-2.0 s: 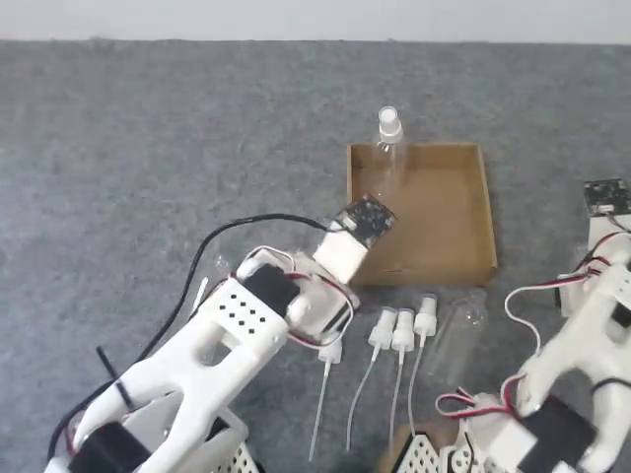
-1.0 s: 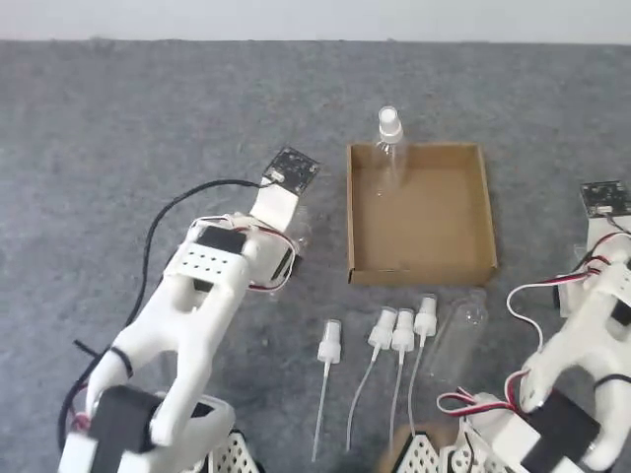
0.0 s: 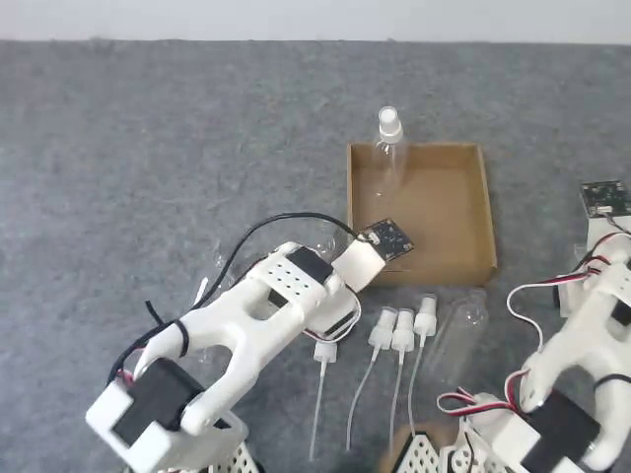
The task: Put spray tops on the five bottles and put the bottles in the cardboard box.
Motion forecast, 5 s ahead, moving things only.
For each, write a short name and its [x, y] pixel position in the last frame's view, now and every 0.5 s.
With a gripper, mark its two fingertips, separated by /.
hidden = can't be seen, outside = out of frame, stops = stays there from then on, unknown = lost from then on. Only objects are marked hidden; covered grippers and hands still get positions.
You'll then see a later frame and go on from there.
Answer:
white spray top with tube: [322, 374] [306, 376] [306, 376] hidden hidden hidden hidden hidden [258, 243] [256, 234] [254, 226]
left gripper: [313, 326]/[336, 342] [308, 335]/[327, 345] [307, 333]/[327, 344] [299, 332]/[318, 344] [290, 332]/[307, 343] [281, 320]/[298, 332] [268, 264]/[286, 273] [244, 207]/[262, 213] [260, 206]/[279, 212] [259, 197]/[278, 203] [258, 187]/[277, 193]

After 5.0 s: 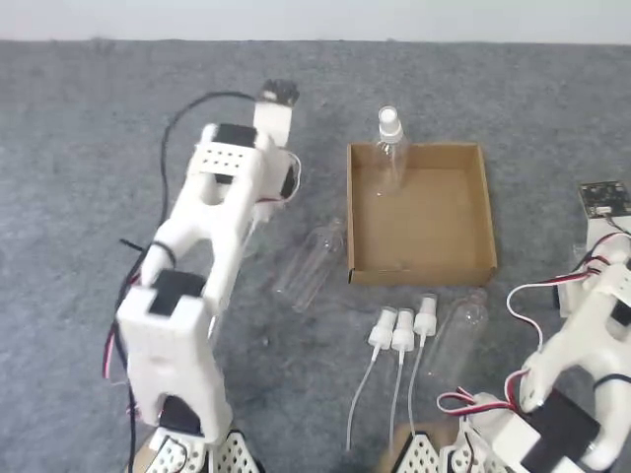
white spray top with tube: [254, 226] [226, 222] [215, 273] hidden hidden hidden [172, 185] [188, 168] [206, 168] [231, 195] [250, 225]
clear plastic bottle: [585, 303] [585, 303] [585, 303] hidden hidden hidden [353, 256] [308, 284] [290, 294] [288, 291] [287, 290]
left gripper: [258, 187]/[277, 193] [228, 182]/[247, 187] [215, 236]/[235, 241] [211, 247]/[231, 252] [205, 238]/[226, 242] [177, 191]/[205, 193] [148, 145]/[183, 143] [156, 119]/[189, 115] [172, 113]/[203, 107] [199, 140]/[228, 134] [210, 156]/[247, 153]
right gripper: [557, 305]/[603, 312] [557, 303]/[602, 310] [559, 285]/[605, 291] [552, 292]/[600, 293] [535, 282]/[577, 282] [427, 269]/[468, 256] [318, 256]/[359, 230] [270, 285]/[310, 251] [248, 292]/[284, 253] [245, 289]/[279, 247] [246, 284]/[282, 244]

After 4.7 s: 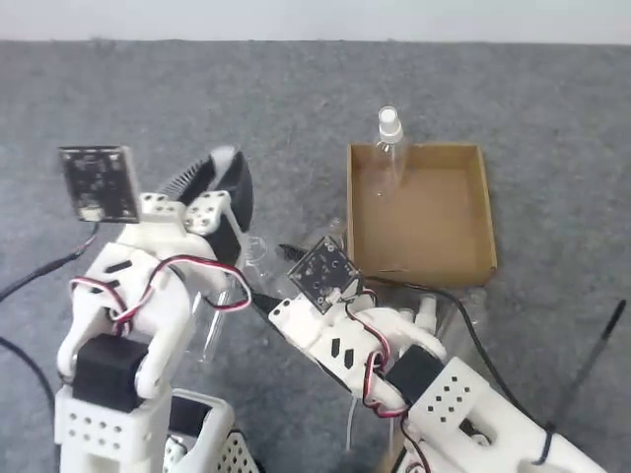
white spray top with tube: [242, 210] [256, 235] [281, 225] [308, 171] [288, 165] [313, 189] [381, 169] [458, 126] [456, 118] [461, 123] [456, 126]
clear plastic bottle: [287, 290] [287, 290] [300, 267] [321, 218] [304, 210] [324, 233] [385, 212] [453, 168] [451, 156] [455, 159] [451, 162]
left gripper: [211, 156]/[240, 151] [209, 156]/[252, 155] [211, 175]/[261, 178] [227, 216]/[275, 229] [272, 230]/[324, 271] [277, 228]/[327, 270] [273, 228]/[310, 255] [255, 220]/[267, 223] [237, 206]/[243, 207] stops
right gripper: [244, 288]/[278, 246] [248, 281]/[284, 243] [265, 252]/[306, 220] [287, 200]/[338, 175] [266, 198]/[318, 175] [284, 216]/[332, 192] [350, 189]/[398, 175] [427, 143]/[473, 140] [430, 133]/[472, 131] stops

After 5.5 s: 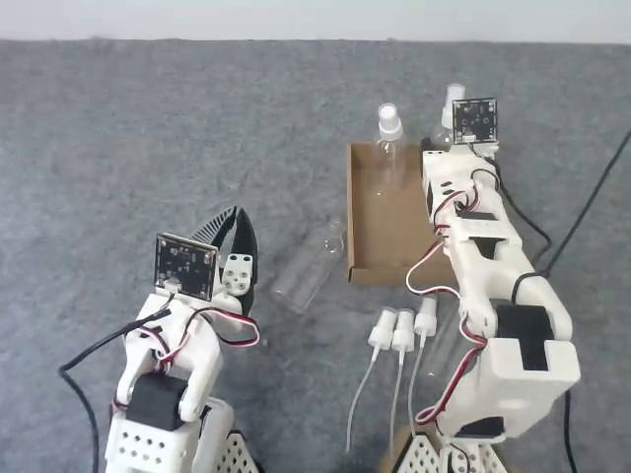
white spray top with tube: [450, 128] [455, 129] [455, 129] [457, 131] [460, 133] hidden hidden [464, 138] stops
clear plastic bottle: [445, 164] [448, 164] [448, 164] [448, 164] hidden hidden hidden [457, 166] stops
left gripper: [236, 206]/[242, 207] [236, 206]/[242, 207] [236, 206]/[242, 207] [236, 206]/[242, 207] [236, 206]/[242, 207] [236, 206]/[242, 207] [222, 204]/[228, 205] [198, 214]/[205, 213] [189, 244]/[196, 244] [181, 254]/[203, 258] [158, 277]/[219, 294]
right gripper: [426, 139]/[465, 137] [427, 140]/[468, 138] [427, 140]/[468, 138] [428, 141]/[473, 139] [432, 142]/[487, 140] [439, 134]/[504, 134] [450, 142]/[512, 144] [448, 199]/[497, 197] [432, 267]/[468, 256] [411, 294]/[441, 282] [414, 308]/[438, 298]

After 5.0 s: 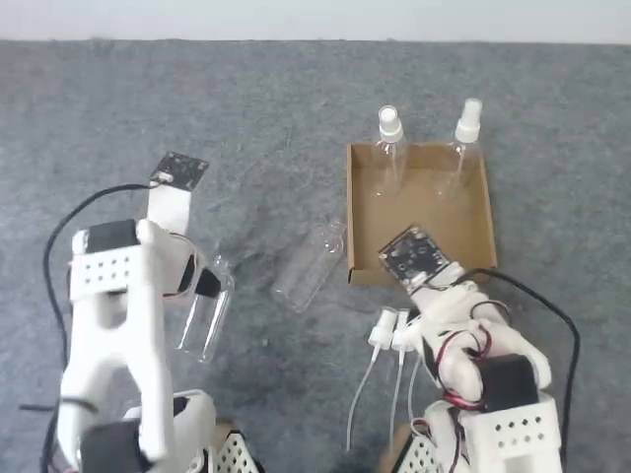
clear plastic bottle: [208, 309] [201, 306] [219, 286] [316, 264] [451, 248] [505, 248] [538, 252] [551, 266] [557, 266] hidden hidden
left gripper: [158, 277]/[219, 294] [171, 296]/[225, 311] [202, 286]/[244, 299] [302, 262]/[332, 280] [441, 238]/[460, 263] [476, 202]/[506, 229] [486, 162]/[531, 192] [373, 130]/[427, 153] [286, 218]/[336, 238] [318, 297]/[351, 319] [353, 311]/[380, 329]
right gripper: [414, 308]/[438, 298] [498, 300]/[523, 298] [581, 296]/[601, 301] outside outside outside outside outside [552, 256]/[595, 281] [539, 256]/[579, 286] [551, 268]/[584, 296]

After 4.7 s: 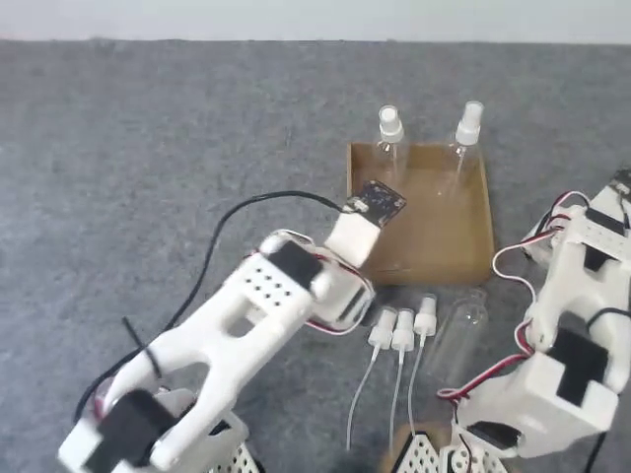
white spray top with tube: [371, 362] [371, 362] [332, 349] [295, 324] [258, 300] [232, 283] [238, 288] [232, 287] [225, 287] [222, 289] [222, 292]
clear plastic bottle: hidden hidden hidden hidden hidden [582, 311] [582, 311] [582, 311] [582, 313] [583, 321] [585, 334]
left gripper: [342, 303]/[372, 323] [360, 316]/[385, 333] [343, 322]/[359, 334] [303, 297]/[319, 307] [262, 272]/[280, 281] [233, 254]/[255, 264] [239, 245]/[267, 255] [233, 251]/[255, 259] [228, 255]/[248, 263] [227, 258]/[247, 267] [228, 261]/[247, 271]
right gripper: [542, 259]/[581, 290] [557, 274]/[587, 301] [560, 277]/[588, 303] [558, 294]/[591, 303] [556, 311]/[594, 303] [555, 324]/[596, 303] [554, 324]/[595, 303] [554, 324]/[595, 303] [555, 326]/[597, 304] [559, 325]/[599, 305] [563, 324]/[601, 305]

